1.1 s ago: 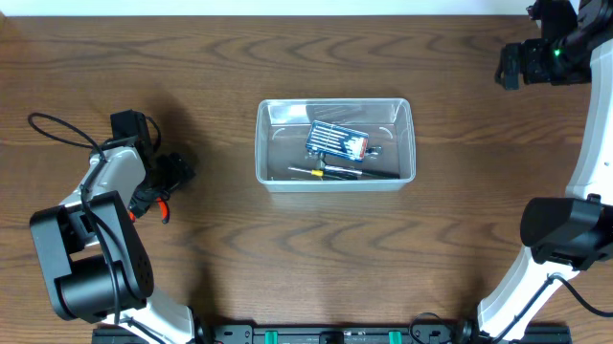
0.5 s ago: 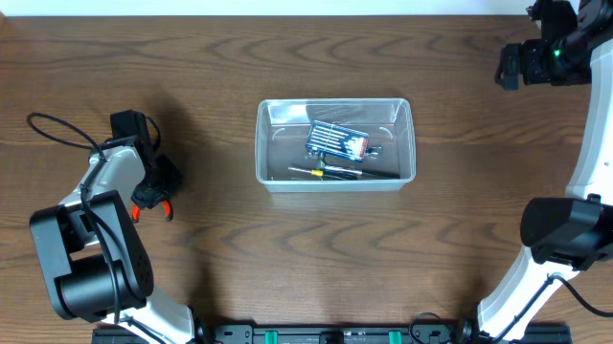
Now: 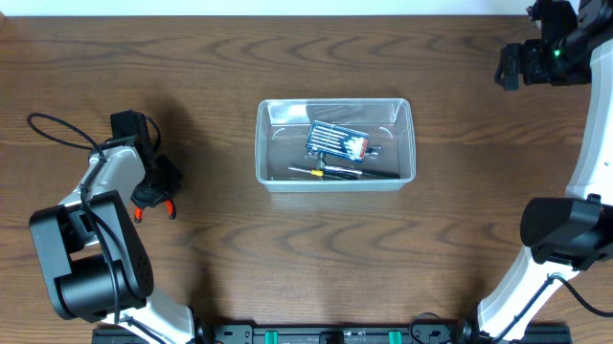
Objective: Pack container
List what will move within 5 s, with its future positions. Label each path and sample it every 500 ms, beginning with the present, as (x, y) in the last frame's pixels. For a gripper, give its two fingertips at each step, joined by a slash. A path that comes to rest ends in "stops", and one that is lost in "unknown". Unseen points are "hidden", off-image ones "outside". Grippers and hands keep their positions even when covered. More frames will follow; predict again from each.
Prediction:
red-handled pliers: (152, 196) (154, 195) hidden hidden hidden (319, 162) (324, 162) stops
robot's left gripper: (163, 195)/(171, 188) (166, 192)/(167, 192) (171, 167)/(172, 166) (294, 99)/(295, 100) (326, 147)/(327, 148) (317, 153)/(327, 177) (267, 79)/(301, 119) (147, 128)/(208, 140) (163, 207)/(218, 210) (176, 226)/(226, 226) (176, 225)/(226, 225)
robot's right gripper: (498, 79)/(552, 75) (498, 79)/(552, 75) (498, 78)/(552, 74) (498, 77)/(552, 73) (498, 78)/(552, 74) (498, 78)/(552, 74) (496, 49)/(550, 44) (511, 61)/(574, 56) (446, 164)/(502, 152) (439, 214)/(492, 205) (438, 221)/(491, 212)

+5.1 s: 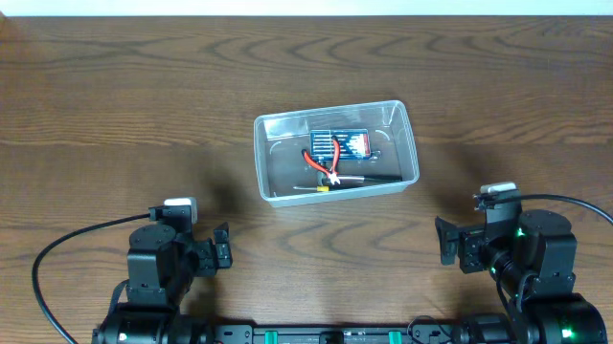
robot's left gripper: (176, 225)/(226, 225) (176, 225)/(226, 225) (176, 225)/(226, 225) (176, 225)/(226, 225) (176, 225)/(226, 225) (171, 220)/(223, 221) (170, 187)/(224, 195) (196, 187)/(246, 206) (196, 187)/(245, 205) stops
robot's right gripper: (439, 221)/(491, 213) (445, 223)/(501, 212) (431, 199)/(484, 186) (436, 196)/(490, 187) stops

